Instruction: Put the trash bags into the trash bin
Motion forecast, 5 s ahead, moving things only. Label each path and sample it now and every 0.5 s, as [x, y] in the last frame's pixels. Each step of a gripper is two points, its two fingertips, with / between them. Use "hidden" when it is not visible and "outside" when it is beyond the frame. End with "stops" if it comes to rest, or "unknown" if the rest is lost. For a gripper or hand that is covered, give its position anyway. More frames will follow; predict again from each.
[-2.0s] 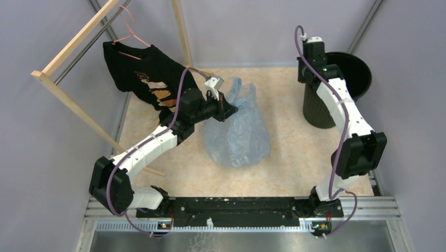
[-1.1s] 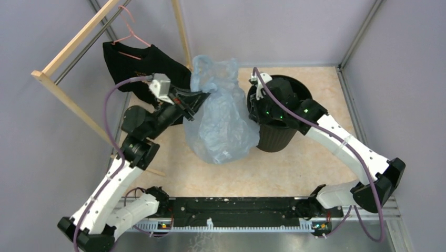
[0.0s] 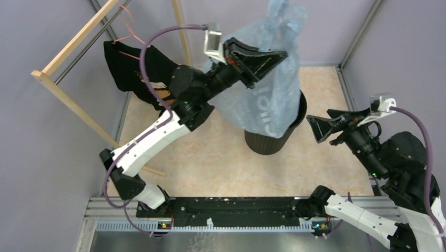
blue plastic trash bag: [261, 75] [293, 82] [276, 80] [277, 79] [271, 90] [268, 90] [265, 91] [264, 94] [266, 96] [264, 97] [262, 98]
robot's left gripper: [284, 50]/[284, 50] [279, 61]/[279, 61] [246, 68]/[246, 68] [256, 69]/[256, 69] [255, 87]/[255, 87] [253, 92]/[253, 92] [252, 93]/[252, 93] [254, 96]/[254, 96] [257, 99]/[257, 99] [258, 100]/[258, 100] [259, 101]/[262, 105]
robot's right gripper: [308, 114]/[326, 109] [300, 120]/[317, 114] [268, 113]/[283, 110] [259, 112]/[271, 109] [257, 115]/[274, 109] [286, 98]/[305, 95] [271, 113]/[278, 112] [266, 123]/[273, 121] [271, 105]/[285, 103] [264, 101]/[275, 99] [262, 118]/[266, 117]

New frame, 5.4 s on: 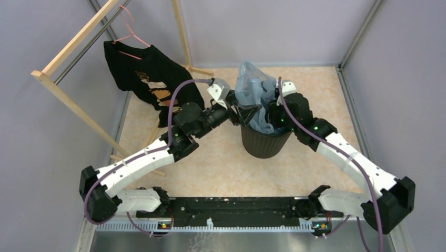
blue plastic trash bag: [261, 99] [261, 104] [262, 108] [261, 108] [261, 106] [260, 104] [261, 103] [268, 102] [271, 108] [275, 114] [274, 115]
robot's left gripper: [249, 93]/[261, 105] [226, 82]/[245, 93] [228, 84]/[245, 94] [238, 91]/[242, 93] [240, 92]/[240, 92] [236, 79]/[254, 89] [241, 97]/[246, 99] [230, 103]/[230, 103] [223, 116]/[223, 116] [220, 126]/[220, 126] [224, 128]/[224, 128]
robot's right gripper: [266, 115]/[274, 114] [274, 109]/[288, 106] [258, 105]/[276, 95] [255, 114]/[266, 107] [267, 108]/[267, 108] [272, 105]/[273, 105] [277, 105]/[278, 105] [309, 110]/[309, 110] [322, 124]/[322, 124] [330, 133]/[330, 133] [321, 137]/[322, 137]

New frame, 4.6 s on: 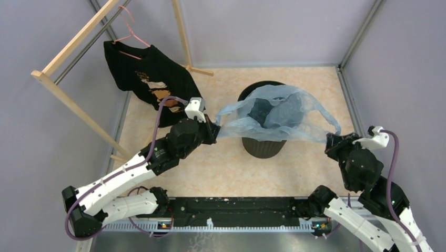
blue plastic trash bag: [276, 115] [274, 115] [272, 114] [276, 112] [274, 112] [272, 113] [273, 111] [273, 109] [272, 108] stops
robot's left gripper: [220, 127]/[220, 127] [225, 128]/[225, 128] [224, 126]/[228, 126] [213, 123]/[229, 126] [224, 114]/[242, 120] [223, 112]/[234, 115] [226, 105]/[230, 106] [230, 97]/[234, 97] [234, 94]/[235, 94] [238, 100]/[239, 100] [236, 114]/[236, 114]
robot's right gripper: [330, 133]/[330, 133] [320, 136]/[320, 136] [305, 131]/[311, 134] [312, 128]/[332, 131] [300, 110]/[324, 106] [299, 105]/[309, 103] [311, 93]/[312, 93] [307, 89]/[308, 89] [298, 90]/[299, 90] [292, 96]/[293, 96] [290, 100]/[292, 101]

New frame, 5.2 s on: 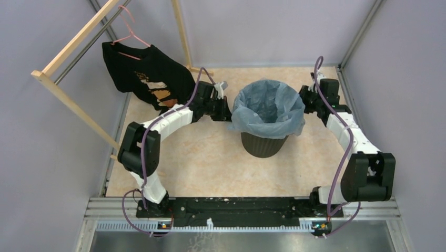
blue plastic trash bag: [268, 110] [265, 113] [263, 116] stops
robot's left gripper: [234, 120]/[234, 120] [226, 115]/[231, 116] [221, 122]/[227, 123] [231, 133]/[231, 133] [233, 145]/[233, 145] [232, 148]/[233, 148] [221, 145]/[229, 146] [203, 135]/[215, 136] [190, 95]/[208, 109] [199, 83]/[218, 98] [193, 88]/[214, 101]
robot's right gripper: [289, 104]/[292, 105] [298, 103]/[312, 108] [299, 116]/[313, 120] [292, 131]/[295, 132] [288, 141]/[289, 142] [283, 140]/[288, 144] [306, 112]/[320, 121] [289, 91]/[305, 92] [261, 122]/[276, 116] [256, 135]/[269, 128] [258, 136]/[269, 131]

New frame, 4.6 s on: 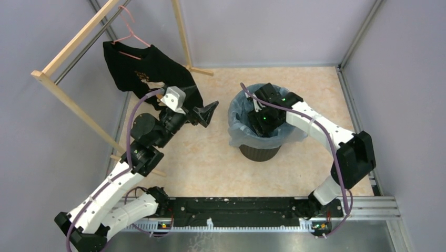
blue plastic trash bag: [266, 117] [265, 117] [264, 117] [264, 116] [264, 114] [263, 113] [262, 113] [262, 112] [263, 112] [271, 105] [289, 91]
black ribbed trash bin: [263, 121] [263, 121] [263, 121] [263, 121] [262, 120] [261, 119] [261, 119] [261, 119] [261, 119] [270, 113] [288, 99]
robot's left gripper: [197, 86]/[217, 100] [191, 88]/[213, 100] [192, 88]/[213, 100] [194, 89]/[215, 101] [195, 89]/[216, 101] [197, 90]/[218, 102] [199, 90]/[219, 102] [205, 106]/[223, 114] [221, 149]/[233, 159] [231, 147]/[246, 155] [269, 118]/[284, 126]
robot's right gripper: [258, 136]/[268, 130] [257, 131]/[270, 124] [259, 129]/[260, 129] [258, 140]/[258, 140] [256, 144]/[256, 144] [254, 146]/[256, 145] [251, 132]/[261, 127] [260, 121]/[278, 112] [287, 118]/[309, 107] [299, 123]/[322, 112] [300, 126]/[324, 115]

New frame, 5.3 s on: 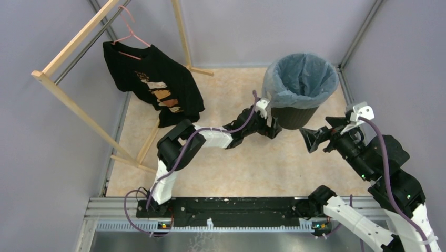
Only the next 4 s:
blue plastic trash bag: [300, 81] [299, 81] [299, 81] [303, 75] [315, 66] [323, 63] stops
black ribbed trash bin: [300, 90] [300, 90] [300, 90] [302, 84] [314, 73] [322, 69] stops
robot's left gripper: [268, 121]/[282, 129] [247, 110]/[262, 123] [225, 97]/[244, 111] [223, 97]/[242, 112] [225, 99]/[244, 113] [228, 102]/[246, 117] [225, 101]/[243, 115] [203, 105]/[220, 115] [178, 114]/[194, 121]
robot's right gripper: [301, 126]/[325, 116] [266, 130]/[287, 125] [263, 127]/[282, 132] [271, 110]/[287, 120] [291, 98]/[304, 111] [294, 101]/[307, 113] [254, 128]/[271, 128] [307, 128]/[323, 121] [311, 131]/[329, 126]

